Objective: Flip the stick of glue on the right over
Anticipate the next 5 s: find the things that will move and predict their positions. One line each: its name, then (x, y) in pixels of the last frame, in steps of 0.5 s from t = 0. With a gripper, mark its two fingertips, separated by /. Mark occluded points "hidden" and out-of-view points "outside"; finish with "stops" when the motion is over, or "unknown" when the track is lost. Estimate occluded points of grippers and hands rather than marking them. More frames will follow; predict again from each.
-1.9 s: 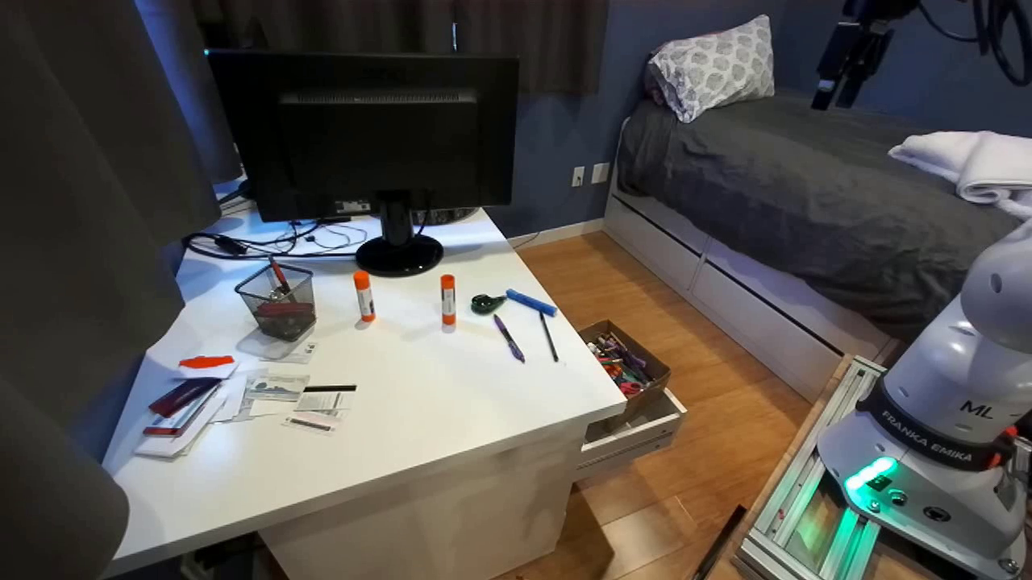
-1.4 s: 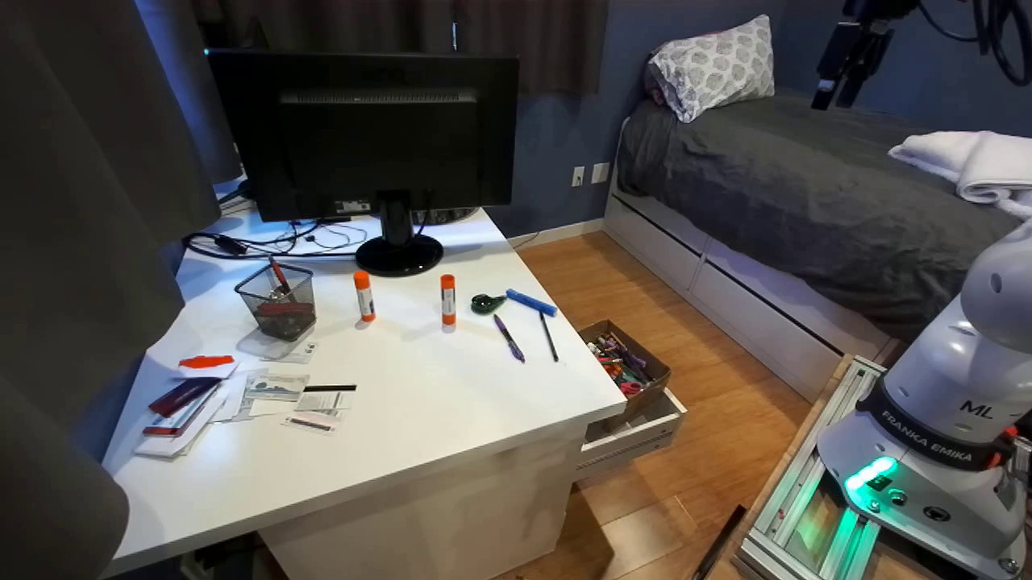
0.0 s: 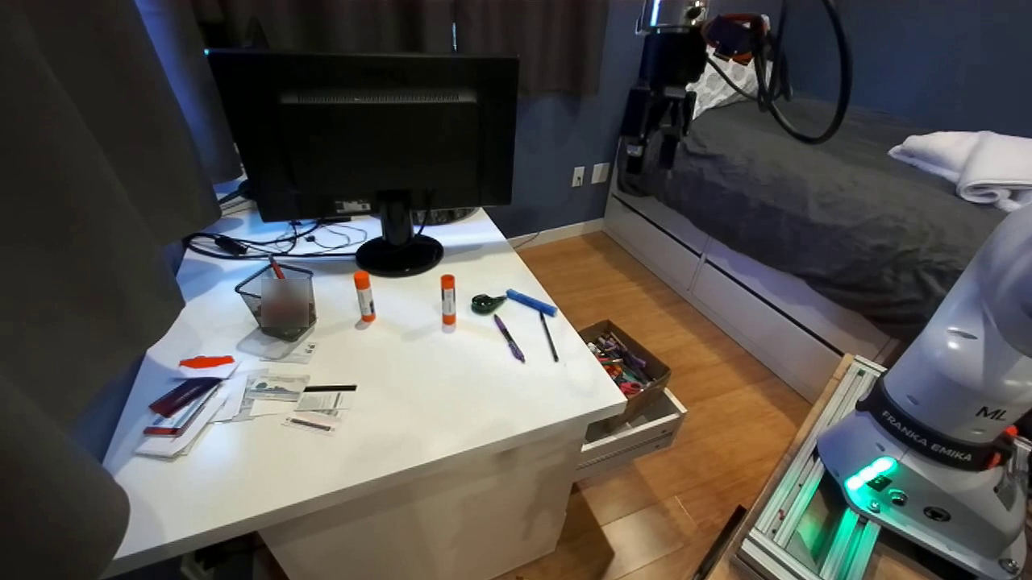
gripper: (665, 167)/(636, 173) (666, 166)/(637, 171) (635, 164)/(603, 159) (577, 168)/(531, 164) (533, 187)/(489, 197) (521, 196)/(479, 211) (495, 238)/(458, 250) (459, 260)/(442, 264) (447, 266)/(447, 266) (448, 274)/(447, 274) (447, 281)/(446, 281)

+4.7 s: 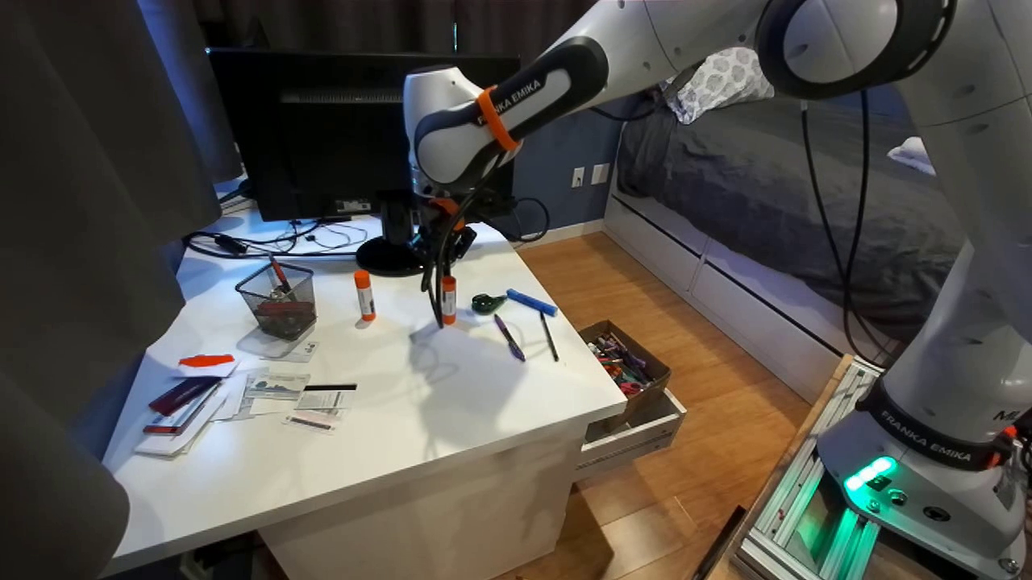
orange-capped glue stick: (448, 300) (454, 307) (472, 336) (480, 333) stops
gripper: (446, 277)/(446, 277) (449, 286)/(449, 286) (452, 288)/(452, 288) (464, 283)/(445, 291) (461, 273)/(427, 291) (454, 271)/(416, 291) (440, 303)/(397, 323) (490, 285)/(443, 300) (496, 284)/(449, 298) (498, 287)/(452, 301) (507, 289)/(462, 301)

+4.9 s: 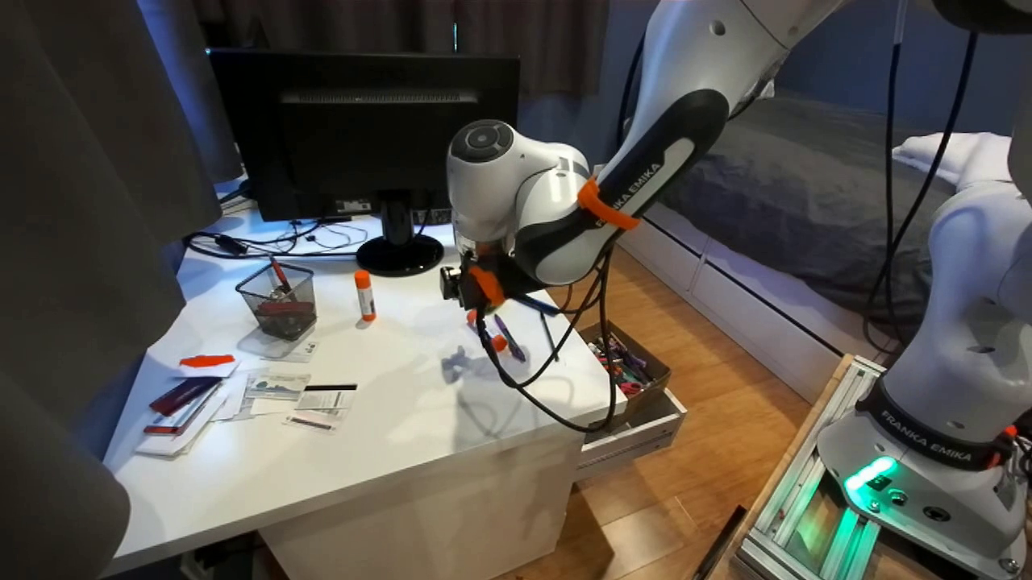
orange-capped glue stick: (485, 330) (485, 330) (485, 330) (485, 330) (485, 330) (485, 330) (484, 331) (474, 334) (450, 323) (424, 309) hidden
gripper: (506, 288)/(461, 300) (502, 288)/(457, 297) (515, 277)/(469, 284) (512, 303)/(468, 313) (500, 313)/(457, 323) (496, 318)/(456, 328) (494, 325)/(459, 334) (481, 329)/(464, 333) (453, 323)/(439, 326) (426, 297)/(410, 300) (451, 258)/(435, 261)

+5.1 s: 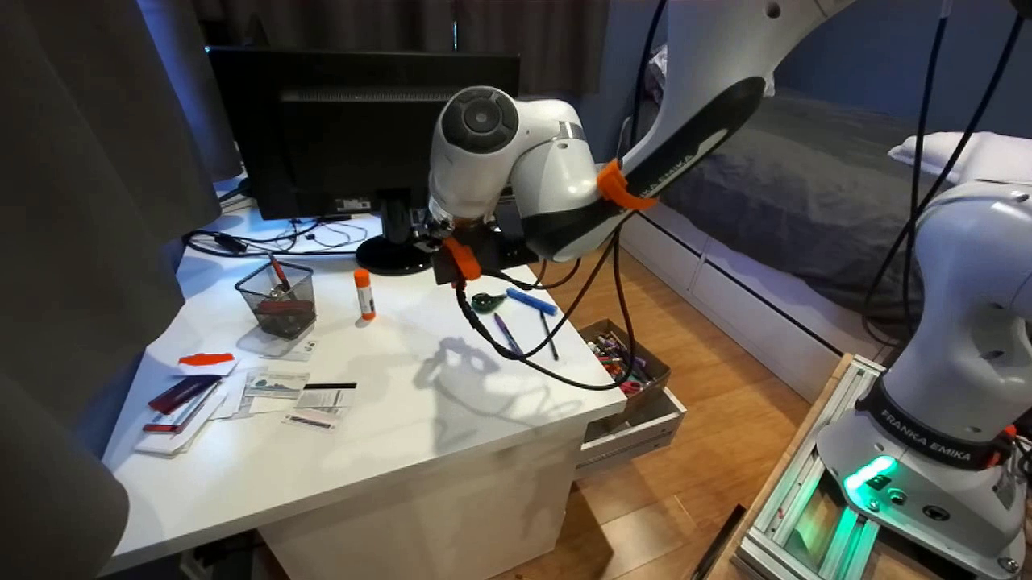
orange-capped glue stick: hidden hidden hidden hidden (387, 267) (386, 271) (390, 280) (398, 289) stops
gripper: (456, 246)/(440, 250) (457, 243)/(441, 247) (436, 239)/(422, 245) (400, 247)/(386, 255) (384, 255)/(371, 263) (384, 260)/(372, 268) (389, 270)/(377, 277) (396, 271)/(378, 282) (410, 266)/(374, 286) (409, 268)/(373, 288) (428, 272)/(392, 289)

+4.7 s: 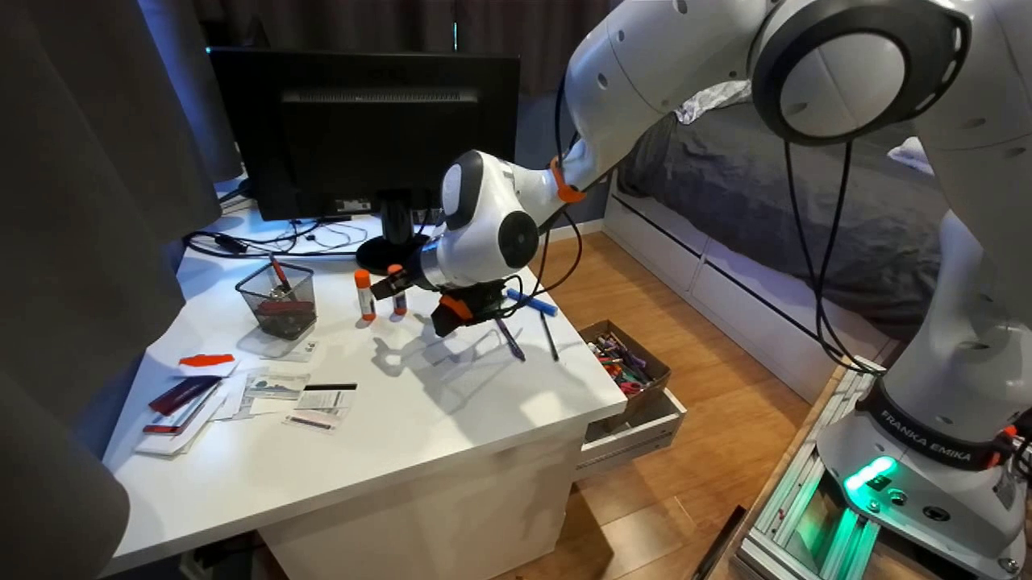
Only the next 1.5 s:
gripper: (413, 270)/(376, 290) (449, 278)/(413, 293) (501, 279)/(465, 293) (507, 251)/(469, 263)

